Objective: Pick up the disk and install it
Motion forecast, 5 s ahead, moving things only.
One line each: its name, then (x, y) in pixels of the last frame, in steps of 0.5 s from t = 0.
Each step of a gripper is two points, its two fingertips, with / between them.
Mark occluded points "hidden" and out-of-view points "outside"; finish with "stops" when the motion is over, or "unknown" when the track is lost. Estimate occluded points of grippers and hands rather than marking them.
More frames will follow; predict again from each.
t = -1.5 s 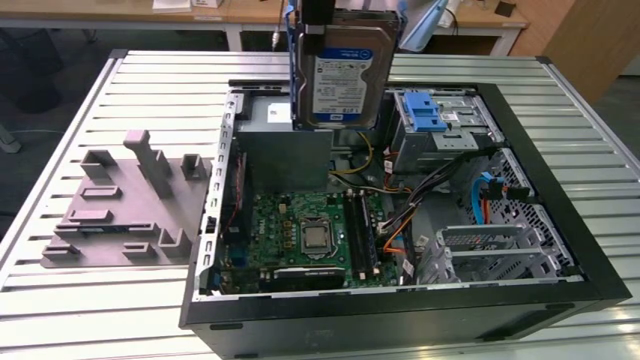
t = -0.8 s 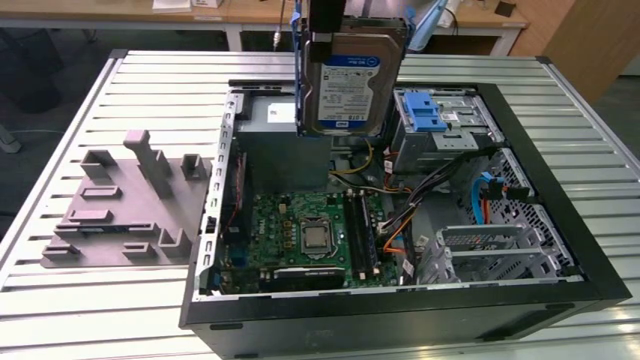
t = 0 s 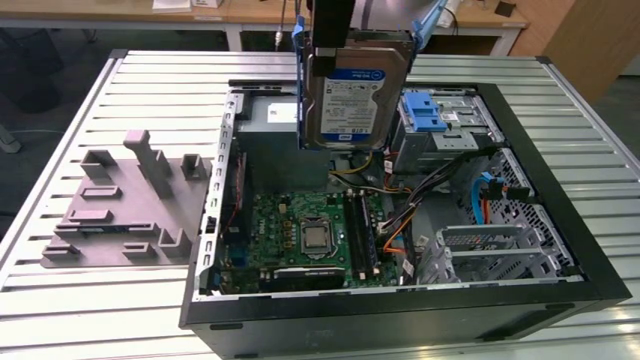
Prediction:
hard disk in blue caddy: (353, 90) (357, 98) (360, 107) (365, 116) (371, 126) (383, 134) (393, 142) (401, 151) (410, 160) (423, 167) (444, 172)
gripper: (323, 57)/(324, 73) (325, 66)/(326, 82) (327, 76)/(328, 93) (329, 86)/(331, 104) (335, 93)/(336, 112) (348, 99)/(351, 119) (356, 108)/(359, 129) (361, 118)/(365, 140) (370, 129)/(375, 153) (387, 137)/(393, 161) (411, 141)/(418, 165)

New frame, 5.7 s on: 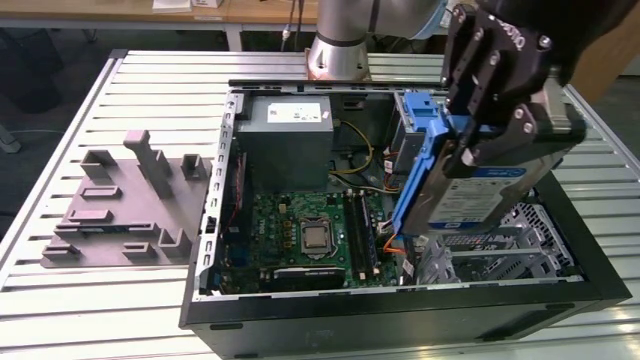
hard disk in blue caddy: (472, 178) (489, 181) (502, 183) (509, 184) (516, 185) (523, 186) (526, 188) (529, 189) (530, 191) stops
gripper: (446, 146)/(455, 171) (464, 150)/(474, 175) (483, 150)/(494, 175) (497, 151)/(509, 175) (501, 153)/(513, 177) (501, 155)/(513, 179) (506, 157)/(518, 181) (508, 159)/(520, 183) (508, 161)/(520, 185) stops

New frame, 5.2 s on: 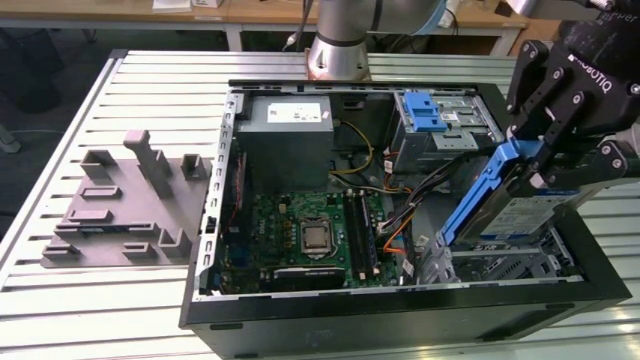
hard disk in blue caddy: (527, 196) (524, 200) (520, 205) (516, 210) (512, 214) (509, 218) (506, 222) (503, 225) (500, 229) (498, 232) (495, 234)
gripper: (506, 166)/(518, 190) (504, 169)/(515, 193) (500, 175)/(511, 198) (496, 181)/(506, 204) (492, 187)/(502, 210) (488, 193)/(497, 216) (484, 198)/(493, 221) (480, 204)/(489, 226) (477, 209)/(486, 231) (474, 213)/(482, 236) (473, 215)/(481, 237)

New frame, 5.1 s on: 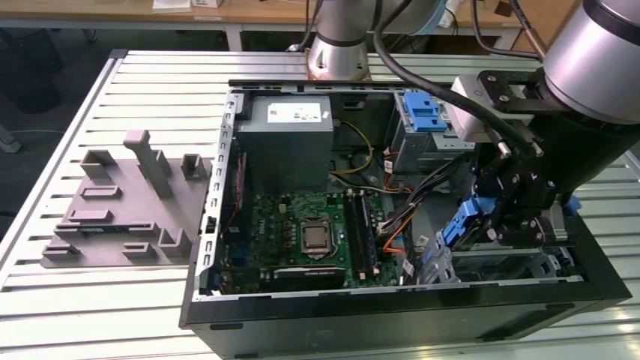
hard disk in blue caddy: (495, 235) (484, 251) stops
gripper: (473, 215)/(481, 237) (472, 212)/(482, 240) (470, 214)/(481, 242) (474, 221)/(479, 235) (476, 228)/(477, 229) (476, 228)/(476, 228) (476, 228)/(477, 228) (478, 228)/(478, 228) (492, 227)/(492, 228) (511, 226)/(511, 227) (520, 221)/(521, 221)

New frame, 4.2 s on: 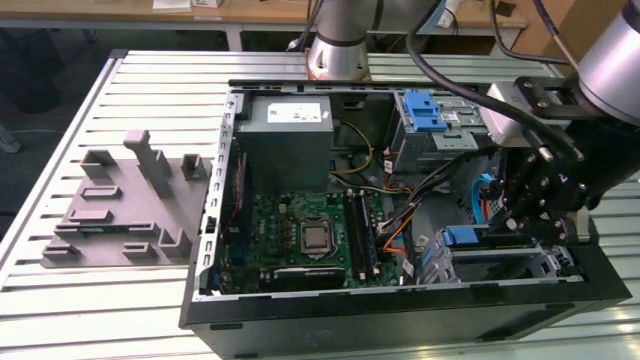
gripper: (500, 227)/(500, 227) (517, 226)/(517, 226) (521, 216)/(521, 217) (521, 206)/(521, 207) (523, 200)/(523, 201) (521, 192)/(521, 192) (516, 184)/(520, 191) (513, 182)/(518, 192) (510, 185)/(515, 195) stops

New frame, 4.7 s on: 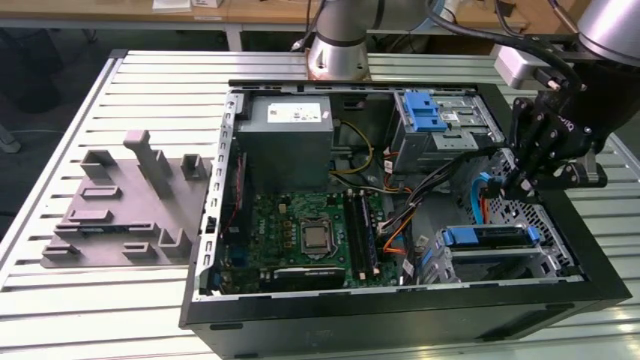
power cable with black connector: (501, 197) (501, 200) (500, 204) (500, 207) (499, 211) (499, 214) stops
gripper: (511, 190)/(514, 194) (511, 191)/(514, 195) (511, 201)/(513, 205) (511, 213)/(514, 217) (509, 215)/(511, 220) (509, 219)/(511, 224) stops

